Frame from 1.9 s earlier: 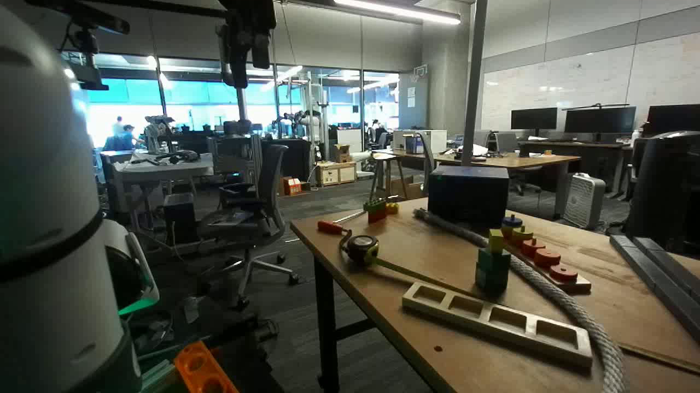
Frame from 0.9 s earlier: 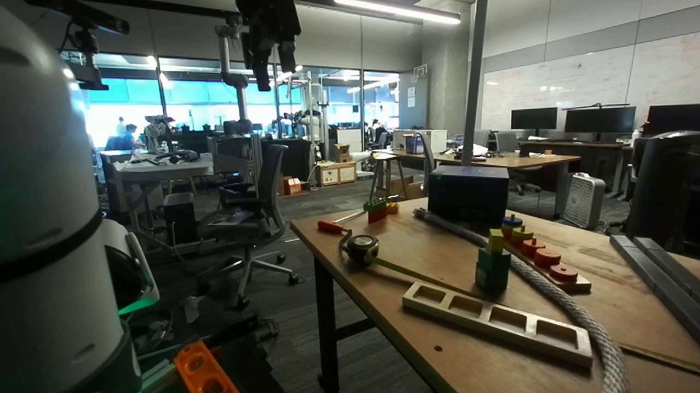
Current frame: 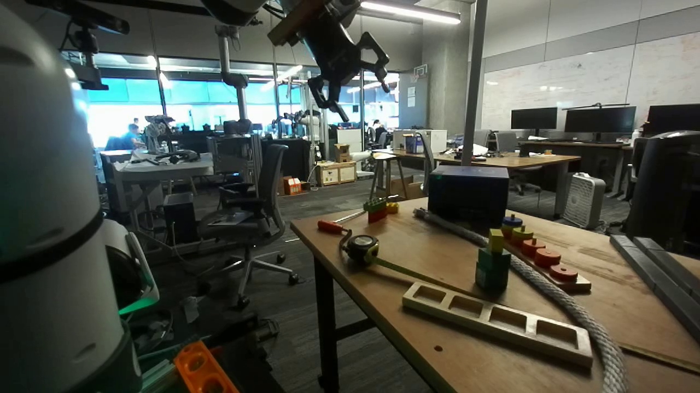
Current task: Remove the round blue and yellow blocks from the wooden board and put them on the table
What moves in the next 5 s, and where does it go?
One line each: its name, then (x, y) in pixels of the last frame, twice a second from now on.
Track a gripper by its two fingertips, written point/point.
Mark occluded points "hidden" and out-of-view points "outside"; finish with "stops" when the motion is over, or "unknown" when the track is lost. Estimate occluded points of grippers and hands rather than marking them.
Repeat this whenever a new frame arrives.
gripper: (388, 91)/(350, 119) (421, 94)/(385, 120) (480, 123)/(439, 144) (513, 158)/(469, 170) (525, 182)/(481, 189) (542, 198)/(496, 203) (543, 211)/(498, 212) (533, 213)/(490, 210) (536, 220)/(492, 216) (535, 225)/(492, 220) (525, 228)/(500, 225)

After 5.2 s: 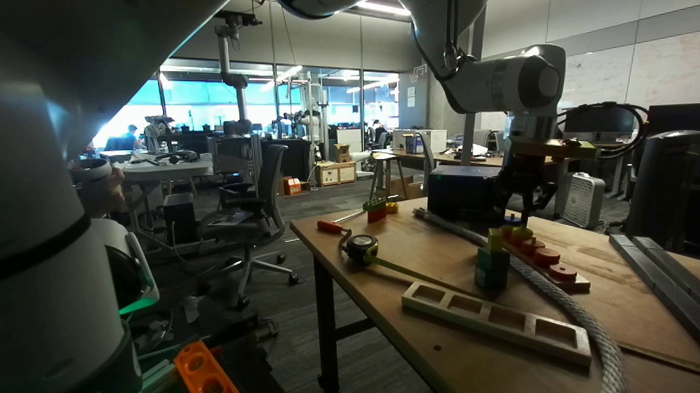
round blue block: (512, 222) (509, 217) (504, 206) (497, 194) (483, 192) (462, 209) (440, 225) (435, 237) stops
round yellow block: (511, 229) (508, 225) (503, 214) (496, 200) (483, 199) (462, 215) (440, 231) (434, 244) stops
wooden peg board with blocks: (542, 260) (539, 258) (533, 254) stops
gripper: (522, 228)/(502, 226) (521, 227)/(501, 224) (514, 215)/(494, 213) (512, 198)/(492, 197) (493, 195)/(474, 194) (459, 205)/(440, 201) (446, 232)/(428, 228) (443, 245)/(425, 240) (451, 247)/(416, 237) (445, 203)/(405, 199) (413, 119)/(378, 130)

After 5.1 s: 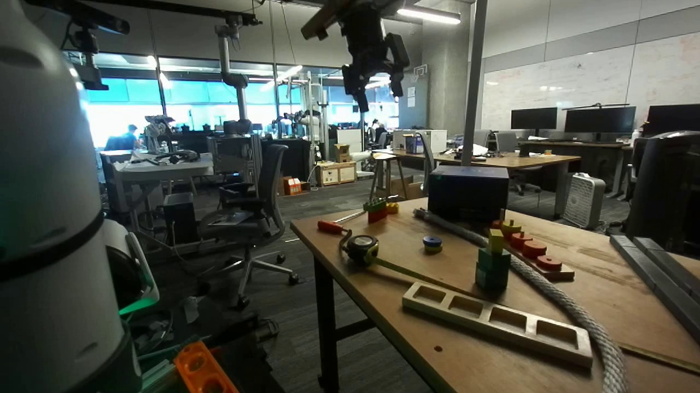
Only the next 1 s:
gripper: (400, 97)/(368, 112) (348, 7)/(329, 41) outside/(292, 4)

